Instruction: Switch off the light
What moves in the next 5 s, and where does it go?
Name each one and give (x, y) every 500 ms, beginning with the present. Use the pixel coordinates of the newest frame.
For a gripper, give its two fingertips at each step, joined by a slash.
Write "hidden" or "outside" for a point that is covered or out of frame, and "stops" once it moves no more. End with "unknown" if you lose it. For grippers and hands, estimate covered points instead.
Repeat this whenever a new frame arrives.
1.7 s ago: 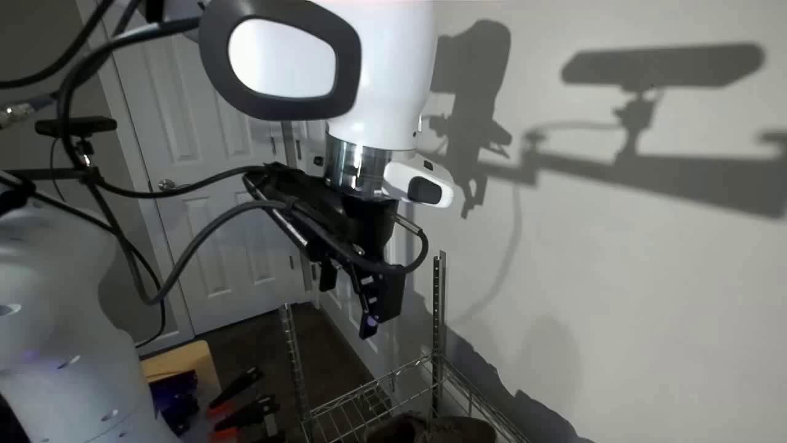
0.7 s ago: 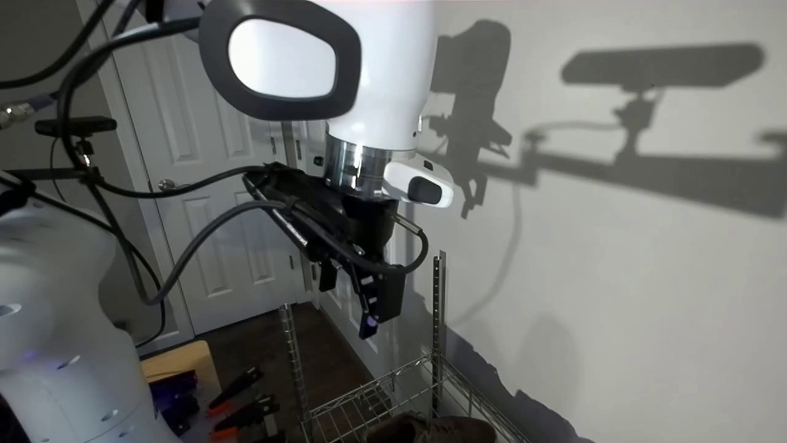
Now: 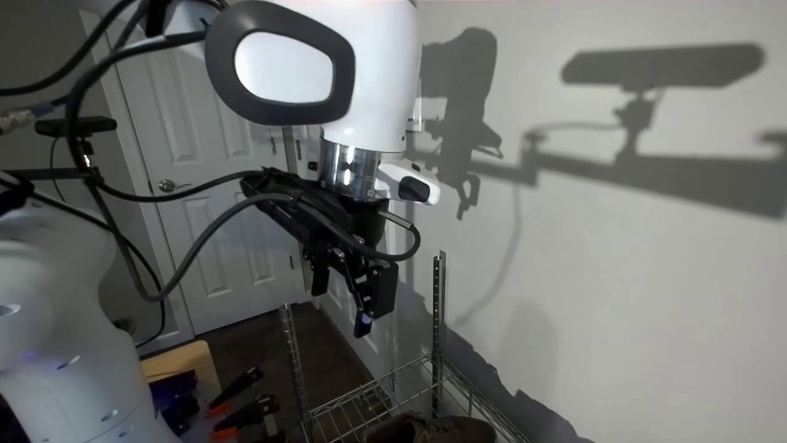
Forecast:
gripper: (359, 335)/(321, 298) (359, 314)/(315, 294) (377, 266)/(330, 258) (352, 244)/(323, 244) (331, 215)/(326, 216) (347, 179)/(344, 180) (352, 164)/(350, 165) (352, 164)/(350, 165) (350, 149)/(349, 150) (360, 135)/(359, 135) (373, 92)/(372, 93)

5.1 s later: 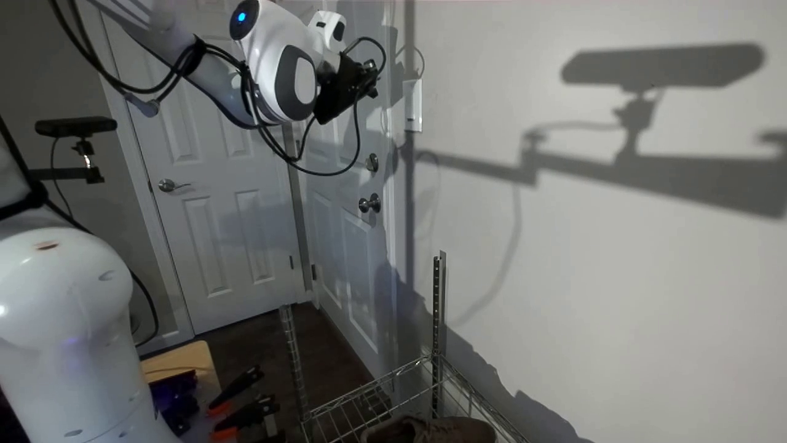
gripper: (375, 94)/(375, 94) (390, 116)/(389, 117) (405, 107)/(404, 107) (413, 114)/(412, 115) (413, 114)/(412, 115) (414, 114)/(413, 115) (413, 113)/(412, 114) (398, 112)/(397, 113) (399, 126)/(398, 127) (408, 108)/(407, 109) (411, 111)/(410, 111)

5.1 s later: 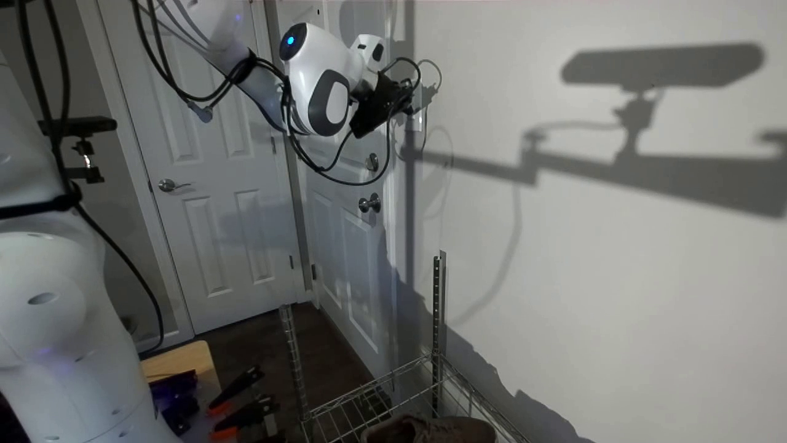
gripper: (411, 110)/(410, 111) (411, 109)/(410, 110) (411, 110)/(409, 110) (393, 131)/(393, 131) (391, 121)/(390, 122) (402, 120)/(401, 121) (399, 117)/(398, 118) (410, 113)/(409, 114) (413, 122)/(412, 123) (407, 115)/(406, 116) (408, 115)/(407, 116)

